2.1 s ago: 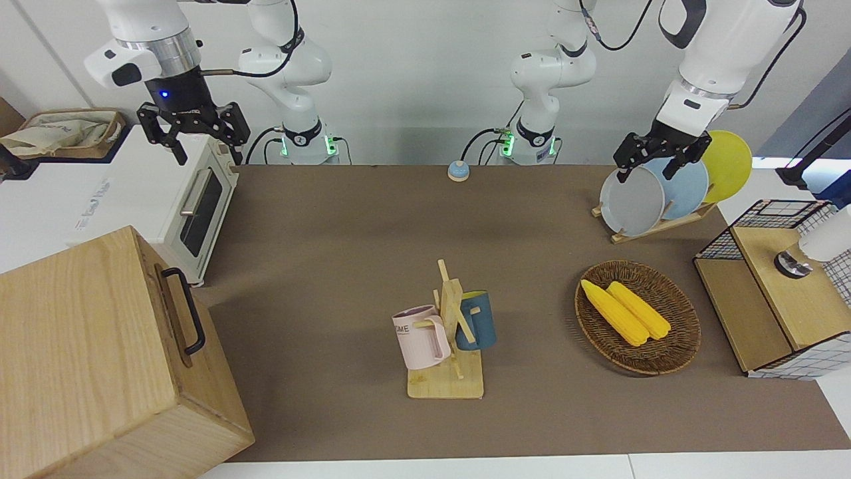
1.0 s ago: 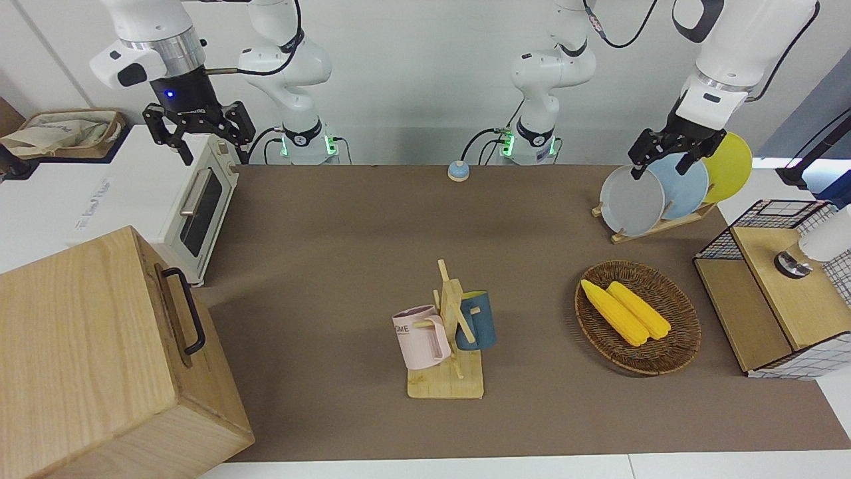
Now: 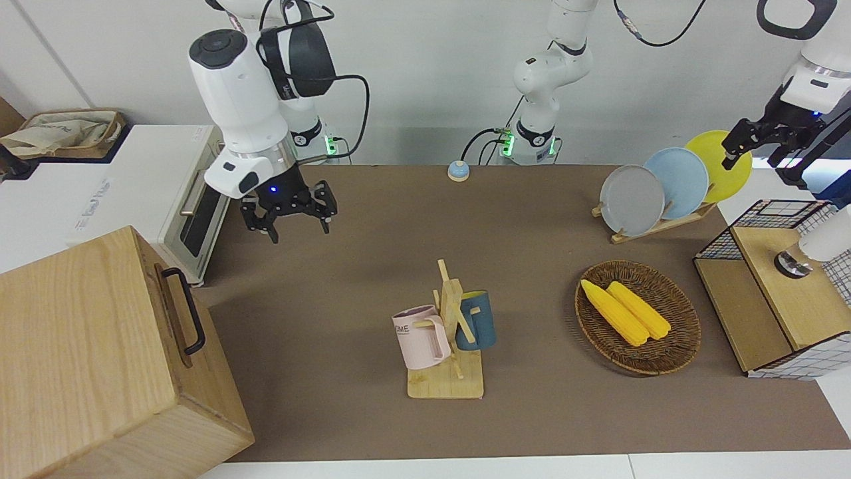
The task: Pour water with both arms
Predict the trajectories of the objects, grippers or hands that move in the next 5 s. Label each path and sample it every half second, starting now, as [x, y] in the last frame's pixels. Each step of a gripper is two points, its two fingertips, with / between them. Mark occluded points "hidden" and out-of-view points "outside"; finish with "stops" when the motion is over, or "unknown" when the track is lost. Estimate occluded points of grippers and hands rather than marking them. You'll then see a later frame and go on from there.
pink mug: [422, 337] [422, 337] [422, 337] [422, 337] [422, 337] [422, 338] [420, 340] [417, 340] [411, 339] [381, 337] [356, 324]
left gripper: [274, 242]/[327, 233] [308, 268]/[359, 256] [343, 294]/[391, 278] [364, 315]/[405, 297] [377, 332]/[405, 314] [388, 335]/[399, 323] [389, 334]/[395, 325] [387, 335]/[392, 326] [382, 334]/[387, 325] [351, 330]/[357, 322] [326, 318]/[332, 310]
right gripper: [727, 168]/[774, 165] [756, 176]/[802, 175] [784, 184]/[829, 185] [800, 199]/[843, 198] [809, 218]/[848, 214] [808, 232]/[847, 225] [807, 239]/[844, 230] [807, 244]/[842, 234] [804, 250]/[838, 239] [810, 254]/[838, 242] [814, 251]/[840, 239]

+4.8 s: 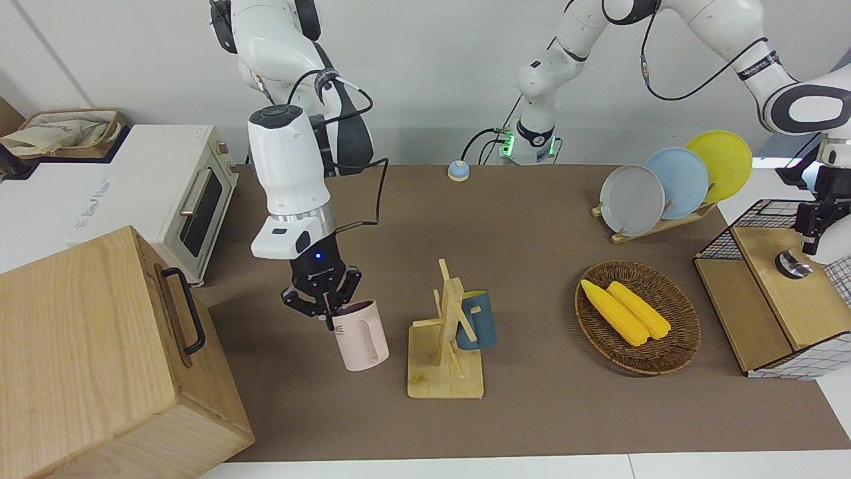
pink mug: [360, 335] [348, 307] [337, 279] [378, 259] [426, 241] [474, 224] [497, 229] [512, 235] stops
white bottle with silver cap: [826, 243] [832, 235] [838, 227] [804, 213] [765, 199] [724, 184] [676, 170] [637, 164] [617, 168] [610, 170] [584, 172]
left gripper: [330, 329]/[335, 321] [321, 302]/[328, 294] [312, 275]/[320, 267] [356, 253]/[364, 247] [408, 232]/[416, 227] [458, 213]/[466, 209] [483, 220]/[491, 216] [499, 225]/[507, 221] [493, 226]/[516, 227] [476, 218]/[515, 221] [438, 202]/[482, 206]
right gripper: [810, 254]/[838, 242] [821, 246]/[844, 235] [832, 238]/[850, 227] [792, 225]/[815, 214] [745, 211]/[773, 200] [698, 197]/[731, 187] [651, 183]/[684, 172] [614, 176]/[646, 167] [595, 179]/[627, 170] [589, 180]/[620, 171] [564, 181]/[596, 175]

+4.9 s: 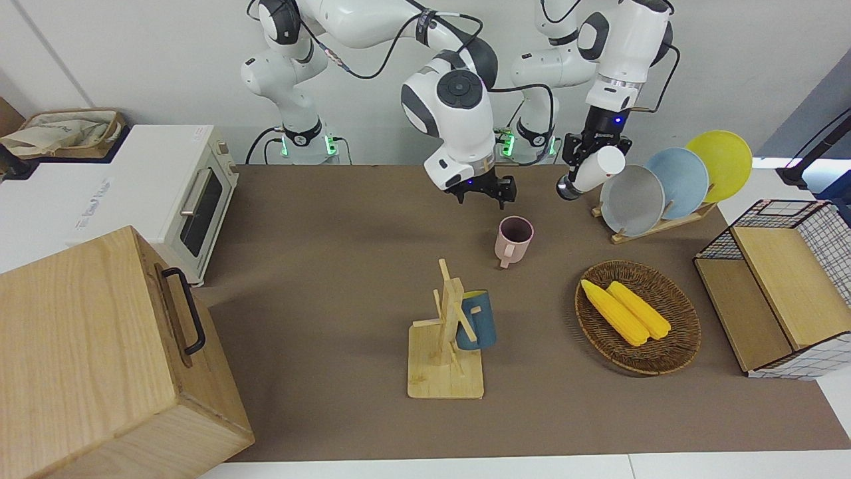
white bottle with silver cap: [593, 172] [561, 174] [536, 176] [531, 178] [527, 180] [523, 183] [522, 187] [525, 193] stops
left gripper: [460, 202]/[503, 208] [379, 200]/[427, 203] [306, 212]/[356, 213] [245, 210]/[298, 209] [223, 208]/[277, 205] [203, 205]/[260, 201] [194, 200]/[251, 197] [200, 193]/[257, 188] stops
right gripper: [572, 181]/[604, 174] [542, 180]/[574, 177] [519, 178]/[552, 178] [514, 180]/[548, 180] [510, 181]/[544, 181] [506, 183]/[540, 183] [504, 186]/[540, 186] [506, 191]/[542, 190] stops

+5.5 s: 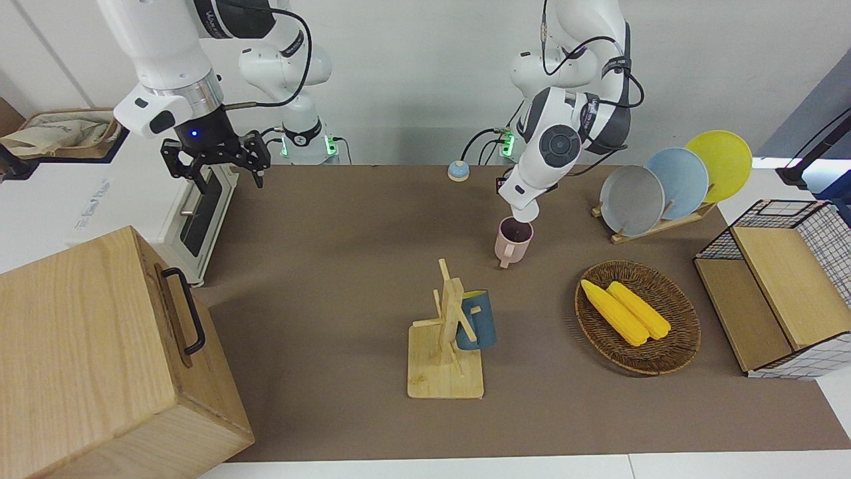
white bottle with silver cap: [524, 204] [524, 203] [525, 202] [526, 198] [525, 195] [524, 191] [524, 189] [526, 190] [540, 191] [576, 188] [616, 183]
right gripper: [508, 200]/[540, 200] [508, 200]/[540, 200] [508, 198]/[541, 198] [509, 195]/[542, 195] [507, 194]/[541, 193] [504, 192]/[539, 191] [503, 193]/[539, 191] [505, 195]/[540, 192] [519, 198]/[553, 192] [556, 197]/[589, 190] [595, 195]/[627, 186]

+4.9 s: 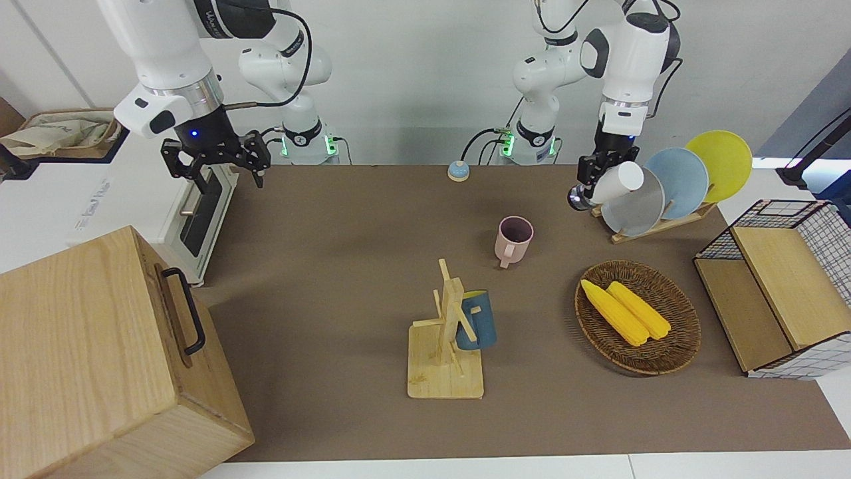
white bottle with silver cap: [608, 185] [667, 168] [737, 149] [775, 151] [805, 163] [821, 180] [829, 196] [835, 212] [836, 231] [832, 245] [830, 248]
right gripper: [588, 197]/[620, 188] [644, 182]/[676, 172] [711, 165]/[745, 153] [749, 167]/[782, 155] [781, 177]/[813, 166] [801, 191]/[832, 180] [813, 206]/[842, 195] [823, 220]/[850, 210] [822, 240]/[849, 229] [817, 254]/[844, 242] [813, 258]/[842, 245]

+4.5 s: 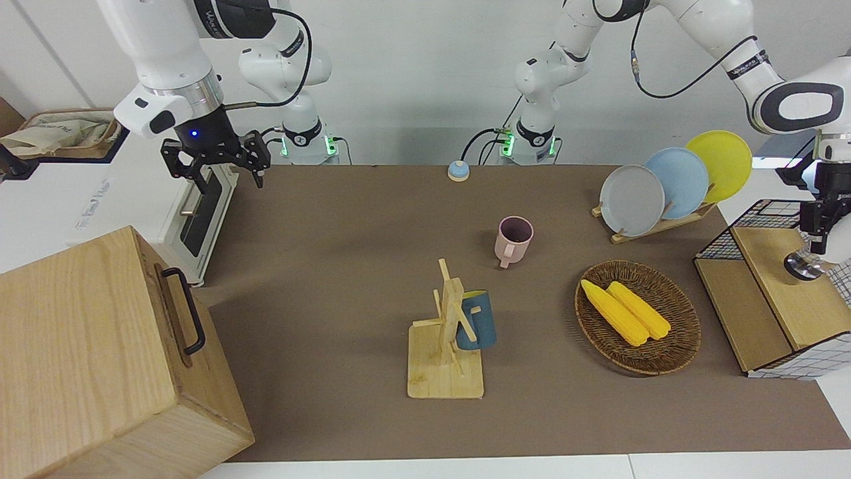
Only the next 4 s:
right gripper: [818, 254]/[844, 242] [813, 257]/[842, 245] [808, 261]/[839, 247] [806, 254]/[842, 243] [804, 247]/[844, 238] [795, 220]/[837, 215] [776, 195]/[821, 194] [723, 185]/[770, 183] [678, 186]/[723, 181]

